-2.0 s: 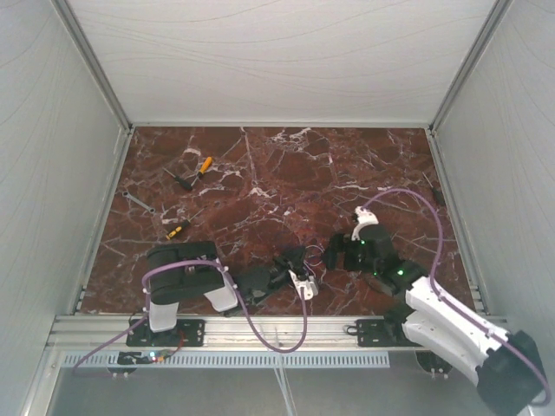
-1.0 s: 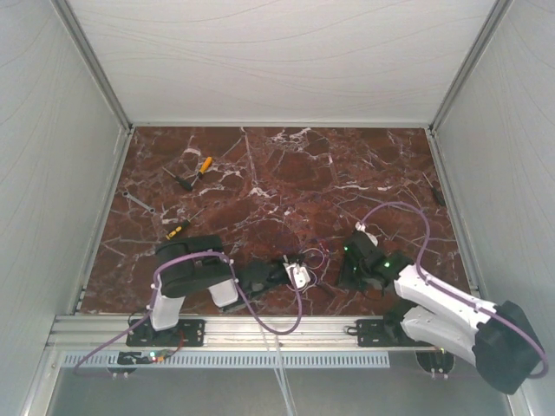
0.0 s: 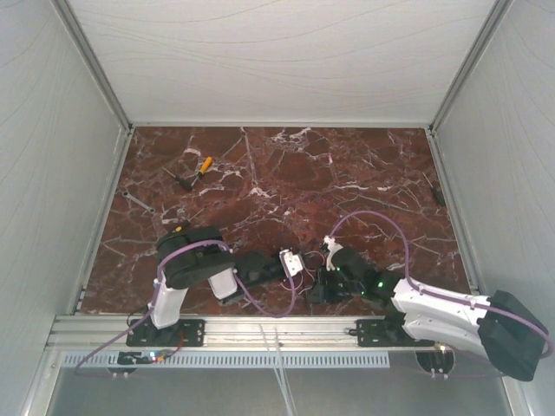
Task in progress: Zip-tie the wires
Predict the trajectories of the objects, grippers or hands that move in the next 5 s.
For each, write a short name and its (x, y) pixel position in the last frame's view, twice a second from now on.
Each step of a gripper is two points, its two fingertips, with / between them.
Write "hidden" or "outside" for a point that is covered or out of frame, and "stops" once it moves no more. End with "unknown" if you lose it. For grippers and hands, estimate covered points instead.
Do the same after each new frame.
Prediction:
bundle of coloured wires: (306, 268) (302, 270) (299, 272) (302, 270) (306, 268) (307, 267) (306, 268) (302, 271) (300, 272) (298, 272) (291, 264)
black zip tie: (307, 295) (301, 302) (298, 301) (301, 295) (304, 292) (304, 290) (305, 290) (306, 289) (305, 290) (303, 289) (297, 270)
left gripper: (302, 259)/(304, 263) (301, 260)/(303, 265) (301, 261)/(302, 266) (302, 260)/(303, 264) (302, 258)/(304, 262) (303, 257)/(304, 261) (302, 257)/(304, 262) (299, 258)/(300, 263) (297, 258)/(298, 263) (296, 257)/(297, 262) (291, 247)/(292, 251)
right gripper: (307, 299)/(317, 303) (299, 302)/(313, 313) (298, 301)/(312, 317) (300, 302)/(317, 314) (311, 310)/(317, 321) (305, 308)/(306, 317) (306, 298)/(309, 309) (303, 289)/(306, 300) (296, 285)/(304, 296) (293, 280)/(302, 292) (284, 255)/(293, 266)

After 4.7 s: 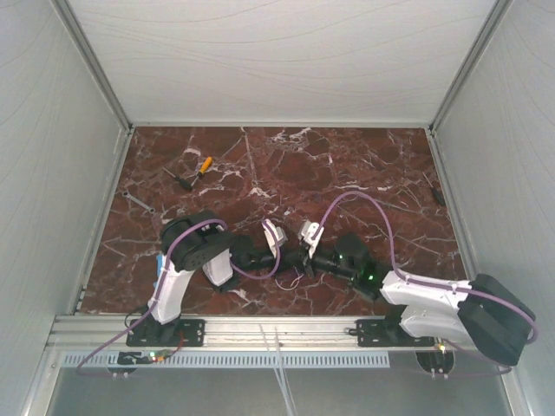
bundle of coloured wires: (294, 271) (288, 259) (283, 249) stops
black zip tie: (300, 277) (295, 264) (291, 258) (290, 265) (290, 270) (289, 270) stops
left gripper: (295, 257)/(296, 261) (288, 239)/(288, 243) (278, 225)/(279, 229) (283, 228)/(283, 232) (287, 230)/(287, 234) stops
right gripper: (291, 261)/(299, 272) (279, 250)/(288, 260) (268, 242)/(278, 250) (287, 255)/(298, 266) (295, 270)/(308, 283) (291, 277)/(306, 291) (286, 283)/(302, 297) (280, 283)/(296, 297) (277, 283)/(293, 294) (277, 283)/(287, 290) (280, 278)/(285, 283)

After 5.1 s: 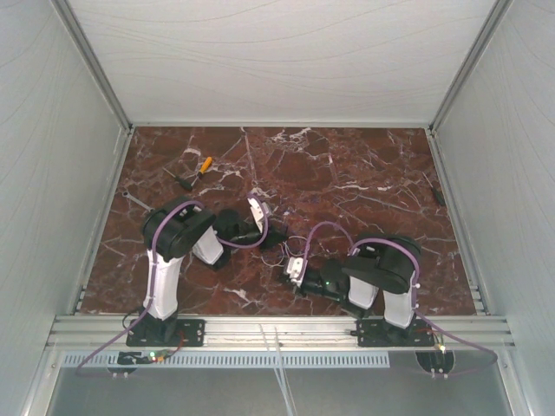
black zip tie: (285, 268) (285, 262) (285, 257) (284, 253) stops
right gripper: (280, 277)/(284, 282) (283, 267)/(286, 270) (282, 258)/(285, 262) (282, 255)/(284, 258) (286, 252)/(289, 255) stops

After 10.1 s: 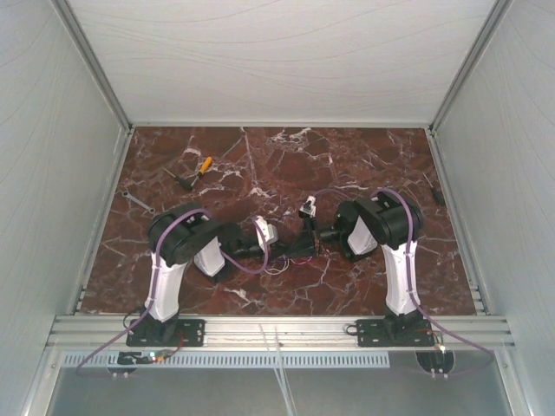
right gripper: (285, 253)/(288, 257) (287, 249)/(289, 253) (288, 246)/(290, 249) (289, 242)/(291, 245) (292, 237)/(294, 241) (294, 236)/(295, 240) (289, 247)/(291, 252) (291, 256)/(294, 260) (290, 252)/(293, 255) stops

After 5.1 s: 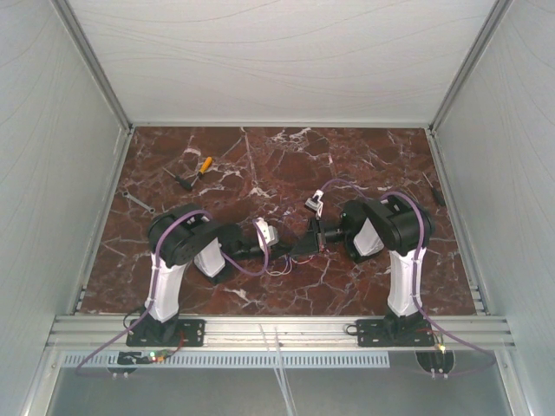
right gripper: (289, 251)/(291, 255) (290, 251)/(292, 255) (289, 253)/(291, 257) (288, 252)/(290, 255) (287, 254)/(289, 257) (285, 254)/(288, 257) (285, 254)/(288, 258) (286, 253)/(292, 260) (290, 252)/(300, 264) (294, 249)/(305, 259) (299, 244)/(313, 252)

